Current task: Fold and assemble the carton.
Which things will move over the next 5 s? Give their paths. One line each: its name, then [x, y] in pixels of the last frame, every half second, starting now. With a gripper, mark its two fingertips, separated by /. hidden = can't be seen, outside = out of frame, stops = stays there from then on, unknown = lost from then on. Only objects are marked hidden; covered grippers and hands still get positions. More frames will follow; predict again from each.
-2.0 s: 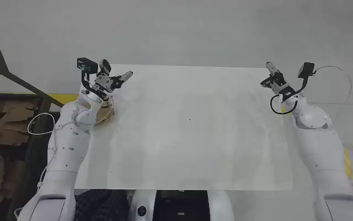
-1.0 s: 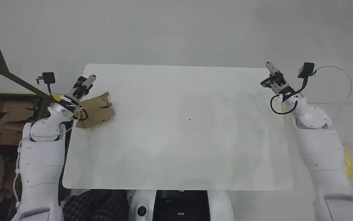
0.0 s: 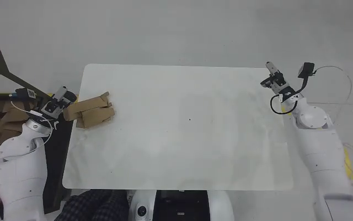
brown cardboard carton: [92, 110] [92, 110] [92, 110] [92, 110] [92, 110] [93, 109] [97, 104] [113, 99] [138, 98] [142, 98] [142, 98]
robot's left gripper: [72, 93]/[64, 87] [57, 100]/[48, 90] [48, 115]/[42, 102] [57, 118]/[60, 105] [65, 113]/[66, 106] [68, 107]/[68, 106] [67, 92]/[67, 92] [89, 83]/[89, 82] [116, 79]/[116, 78] [121, 79]/[121, 79] [121, 79]/[121, 79]

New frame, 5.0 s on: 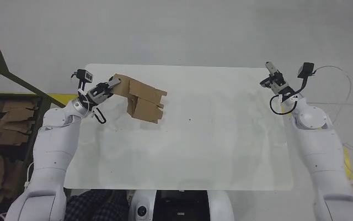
brown cardboard carton: [142, 98] [159, 106] [167, 110] [171, 113] [176, 117] [176, 120] [177, 120] [185, 109] [192, 99] [191, 98] [191, 95]
robot's left gripper: [121, 79]/[121, 79] [146, 84]/[146, 84] [161, 85]/[161, 85] [163, 85]/[163, 85] [166, 89]/[166, 89] [167, 91]/[167, 91] [166, 93]/[166, 93] [159, 92]/[144, 75] [165, 101]/[152, 84] [174, 106]/[168, 92] [182, 109]/[180, 100]
robot's right gripper: [268, 62]/[264, 77] [234, 87]/[233, 93] [211, 116]/[208, 115] [211, 115]/[208, 114] [201, 120]/[198, 121] [195, 122]/[192, 123] [195, 122]/[195, 122] [204, 113]/[204, 113] [209, 106]/[209, 106] [205, 107]/[205, 107] [204, 104]/[204, 105]

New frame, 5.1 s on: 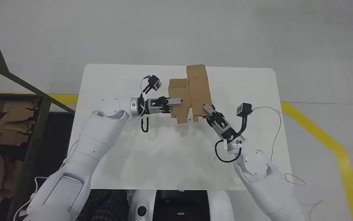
brown cardboard carton: [191, 94] [189, 106] [187, 118] [185, 129] [186, 130] [203, 103] [206, 109] stops
robot's left gripper: [182, 107]/[181, 100] [180, 103]/[180, 102] [175, 115]/[175, 115] [174, 131]/[174, 131] [173, 130]/[173, 128] [164, 102]/[151, 89] [173, 105]/[163, 90] [176, 109]/[169, 92] [177, 107]/[167, 90] [179, 106]/[171, 91] [179, 105]/[173, 89]
robot's right gripper: [204, 104]/[204, 105] [206, 104]/[201, 109] [217, 107]/[208, 114] [205, 119]/[200, 123] [201, 122]/[201, 122] [219, 102]/[218, 102] [220, 112]/[220, 113] [217, 115]/[217, 115] stops

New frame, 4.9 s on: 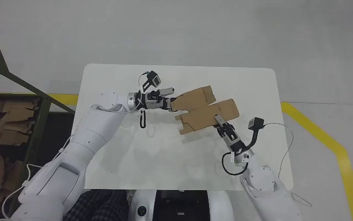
brown cardboard carton: [204, 109] [204, 109] [202, 109] [202, 109] [203, 109] [185, 107] [184, 118] [185, 130] [186, 133] [195, 135] [194, 135]
robot's left gripper: [179, 105]/[173, 90] [180, 102]/[178, 92] [182, 101]/[184, 97] [182, 103]/[184, 100] [183, 103]/[183, 102] [177, 97]/[177, 97] [175, 110]/[175, 110] [179, 120]/[179, 120] [181, 123]/[181, 123] [183, 125]/[183, 125] [182, 126]/[182, 126]
robot's right gripper: [216, 115]/[216, 115] [216, 115]/[216, 115] [215, 114]/[215, 114] [215, 114]/[215, 114] [215, 114]/[215, 114] [230, 109]/[224, 116] [233, 112]/[220, 114] [228, 126]/[209, 125] [221, 131]/[202, 130] [213, 130]/[197, 132] [202, 129]/[195, 130]

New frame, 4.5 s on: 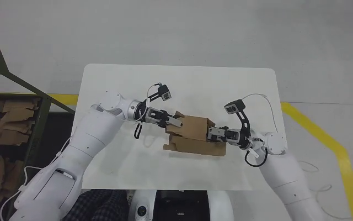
brown cardboard carton: [195, 135] [194, 135] [194, 135] [195, 133] [193, 133] [192, 134] [194, 133] [196, 130] [195, 132] [191, 137] [187, 142]
robot's left gripper: [183, 125]/[183, 125] [182, 126]/[182, 126] [181, 126]/[181, 126] [179, 128]/[175, 119] [178, 124]/[171, 114] [183, 126]/[177, 117] [185, 126]/[180, 117] [179, 116]/[170, 105] [177, 115]/[168, 104] [180, 119]/[172, 107] [182, 120]/[175, 107]
robot's right gripper: [213, 130]/[197, 132] [202, 129]/[195, 130] [196, 131]/[195, 131] [195, 128]/[195, 128] [193, 128]/[193, 128] [191, 128]/[191, 128] [189, 129]/[189, 129] [195, 124]/[195, 124] [193, 131]/[193, 131] [187, 138]/[187, 138] [185, 139]/[185, 139]

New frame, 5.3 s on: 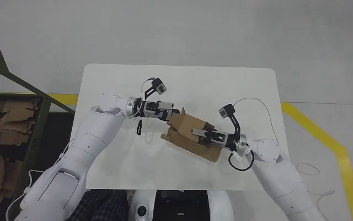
brown cardboard carton: [192, 135] [201, 125] [202, 118] [199, 115] [198, 114] [200, 115] [205, 119] [201, 125] [199, 128] [196, 128] [196, 127]
robot's left gripper: [180, 118]/[172, 106] [180, 120]/[172, 109] [182, 123]/[175, 111] [183, 122]/[176, 109] [183, 121]/[176, 108] [181, 120]/[173, 106] [172, 111]/[160, 98] [176, 117]/[167, 103] [181, 119]/[171, 105] [183, 120]/[174, 106] [184, 122]/[175, 107]
robot's right gripper: [191, 130]/[191, 131] [199, 118]/[199, 118] [200, 112]/[200, 112] [195, 118]/[195, 118] [192, 120]/[192, 120] [197, 113]/[197, 113] [204, 117]/[204, 117] [200, 129]/[200, 129] [198, 128]/[198, 128] [194, 131]/[194, 131] [194, 128]/[194, 128]

